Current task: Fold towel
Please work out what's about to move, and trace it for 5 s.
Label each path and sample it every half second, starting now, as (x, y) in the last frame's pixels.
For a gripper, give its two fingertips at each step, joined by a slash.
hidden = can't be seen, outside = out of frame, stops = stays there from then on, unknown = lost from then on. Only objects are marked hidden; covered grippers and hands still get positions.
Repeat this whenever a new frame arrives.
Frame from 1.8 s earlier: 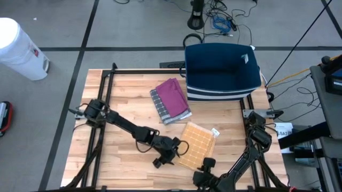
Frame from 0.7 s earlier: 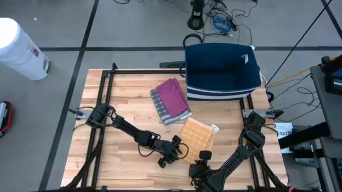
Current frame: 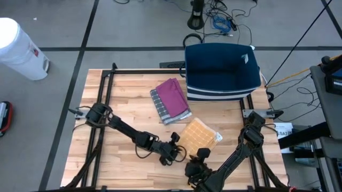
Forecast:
orange checked towel: (197, 140) (186, 132) (179, 119) (172, 105) (170, 94) (168, 83) (164, 77) (161, 71) (161, 70) (165, 82) (168, 91)
robot's left gripper: (182, 150)/(181, 151) (177, 139)/(177, 139) (166, 119)/(166, 119) (163, 100)/(163, 100) (163, 87)/(163, 88) (156, 74)/(156, 74) (149, 62)/(149, 62) (148, 62)/(148, 62) (149, 60)/(149, 60) (158, 83)/(158, 83) (163, 101)/(163, 101)
robot's right gripper: (190, 156)/(190, 156) (189, 147)/(189, 147) (185, 124)/(185, 124) (180, 100)/(180, 100) (173, 88)/(173, 88) (170, 73)/(170, 73) (166, 64)/(166, 64) (166, 61)/(166, 61) (169, 58)/(169, 58) (174, 82)/(174, 82) (179, 103)/(179, 103)

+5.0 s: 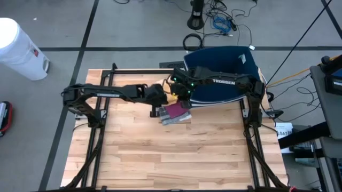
orange checked towel: (168, 91) (170, 97) (170, 100) (170, 100) (169, 100) (169, 100) (169, 100) (169, 100) (169, 100) (169, 101) (172, 108)
robot's left gripper: (163, 101)/(163, 101) (164, 108)/(164, 108) (163, 110)/(163, 110) (166, 115)/(164, 121) (165, 115)/(163, 123) (165, 117)/(163, 124) (167, 126)/(165, 134) (166, 128)/(165, 137) (164, 130)/(164, 138) (163, 133)/(163, 142) (159, 132)/(160, 140)
robot's right gripper: (179, 103)/(179, 103) (180, 110)/(180, 108) (180, 94)/(180, 85) (182, 81)/(184, 73) (184, 106)/(183, 98) (190, 128)/(189, 119) (193, 140)/(192, 132) (181, 134)/(180, 127) (173, 123)/(173, 116) (170, 118)/(170, 114) (175, 125)/(175, 125)

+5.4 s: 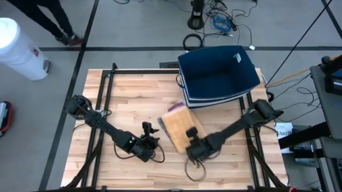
orange checked towel: (183, 129) (188, 132) (193, 135) (192, 135) (189, 134) (186, 134) (181, 136) (178, 138) (179, 138) (179, 138) (177, 133)
purple towel: (183, 125) (188, 128) (193, 132) (192, 132) (190, 132) (188, 131) (185, 134) (183, 135) (183, 135) (183, 135) (183, 132)
grey checked towel: (180, 131) (185, 133) (191, 136) (190, 135) (188, 134) (185, 133) (182, 134) (181, 134) (181, 134) (181, 134) (180, 130)
robot's left gripper: (159, 130)/(160, 138) (170, 131)/(167, 139) (177, 135)/(172, 140) (179, 129)/(175, 135) (176, 119)/(174, 125) (174, 123)/(172, 130) (168, 112)/(167, 118) (174, 124)/(173, 133) (172, 128)/(171, 136) (172, 129)/(171, 137) (172, 120)/(171, 128)
robot's right gripper: (191, 143)/(191, 143) (202, 151)/(202, 151) (203, 153)/(202, 150) (200, 158)/(198, 153) (210, 139)/(211, 135) (207, 142)/(209, 138) (182, 159)/(182, 154) (198, 138)/(199, 133) (194, 128)/(196, 124) (190, 126)/(192, 121) (190, 137)/(192, 133)

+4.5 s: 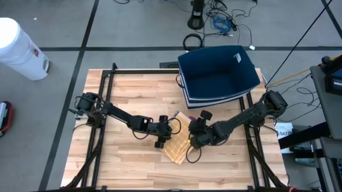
orange checked towel: (179, 138) (177, 133) (176, 131) stops
grey checked towel: (181, 134) (180, 130) stops
robot's left gripper: (172, 129)/(171, 137) (172, 120)/(171, 128) (173, 116)/(172, 124) (180, 126)/(178, 135) (180, 124)/(178, 133) (182, 126)/(180, 135) (182, 127)/(180, 135) (181, 129)/(179, 137) (181, 130)/(179, 138) (181, 127)/(179, 135) (180, 134)/(177, 146)
robot's right gripper: (190, 126)/(192, 121) (190, 137)/(192, 133) (192, 145)/(192, 140) (191, 149)/(190, 137) (191, 150)/(190, 139) (188, 147)/(187, 136) (190, 148)/(188, 138) (188, 138)/(186, 129) (187, 134)/(186, 132) (185, 135)/(185, 134) (182, 135)/(182, 134)

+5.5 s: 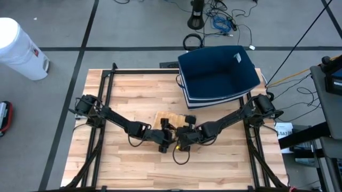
orange checked towel: (172, 127) (174, 125) (174, 125) (178, 112) (183, 94) (190, 72) (193, 63) (190, 63) (184, 65) (172, 70) (162, 75)
purple towel: (178, 129) (179, 127) (179, 127) (182, 116) (187, 100) (195, 80) (198, 72) (196, 74) (191, 76) (179, 82) (168, 87)
grey checked towel: (176, 129) (177, 128) (178, 128) (182, 119) (187, 103) (194, 83) (196, 74) (192, 75) (186, 78) (175, 83) (164, 89)
navy striped fabric basket: (217, 77) (217, 77) (217, 77) (217, 77) (217, 77) (217, 77) (217, 77) (217, 77) (213, 77) (203, 78) (191, 81)
robot's left gripper: (177, 130)/(176, 141) (171, 124)/(171, 133) (170, 129)/(170, 131) (175, 123)/(175, 124) (181, 101)/(181, 102) (188, 75)/(188, 76) (192, 67)/(192, 69) (193, 66)/(193, 68) (186, 67)/(186, 68) (171, 67)/(171, 68) (160, 74)/(159, 76)
robot's right gripper: (179, 133)/(179, 132) (181, 132)/(181, 131) (183, 134)/(183, 133) (186, 127)/(186, 126) (192, 104)/(192, 103) (202, 76)/(203, 75) (206, 65)/(206, 64) (203, 65)/(204, 64) (189, 73)/(190, 72) (172, 80)/(172, 79) (157, 91)/(157, 90)

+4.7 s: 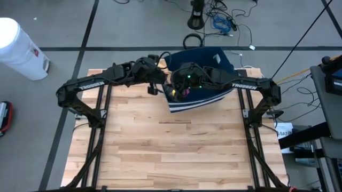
orange checked towel: (167, 72) (159, 77) (164, 74) (176, 75) (182, 79) (180, 94) (179, 99) (181, 86) (181, 80) (182, 83) (184, 89)
purple towel: (174, 84) (165, 89) (169, 86) (186, 83) (192, 85) (190, 99) (190, 105) (192, 92) (191, 85) (190, 89) (189, 95)
grey checked towel: (170, 85) (160, 91) (164, 90) (179, 85) (184, 87) (182, 100) (181, 105) (183, 94) (182, 89) (182, 93) (183, 99)
navy striped fabric basket: (198, 79) (186, 82) (184, 83) (183, 83) (183, 83) (185, 88) (185, 92) stops
robot's left gripper: (166, 71)/(166, 73) (157, 74)/(157, 76) (164, 70)/(164, 72) (176, 72)/(176, 73) (177, 76)/(177, 78) (175, 91)/(174, 92) (172, 98)/(171, 99) (175, 85)/(175, 87) (172, 76)/(172, 78) (170, 83)/(169, 84) (166, 90)/(164, 94)
robot's right gripper: (167, 85)/(167, 83) (152, 92)/(152, 91) (158, 86)/(158, 84) (190, 75)/(190, 73) (192, 84)/(193, 83) (188, 107)/(188, 106) (186, 113)/(186, 112) (192, 96)/(192, 95) (190, 83)/(191, 82) (190, 87)/(190, 86) (199, 98)/(199, 94)

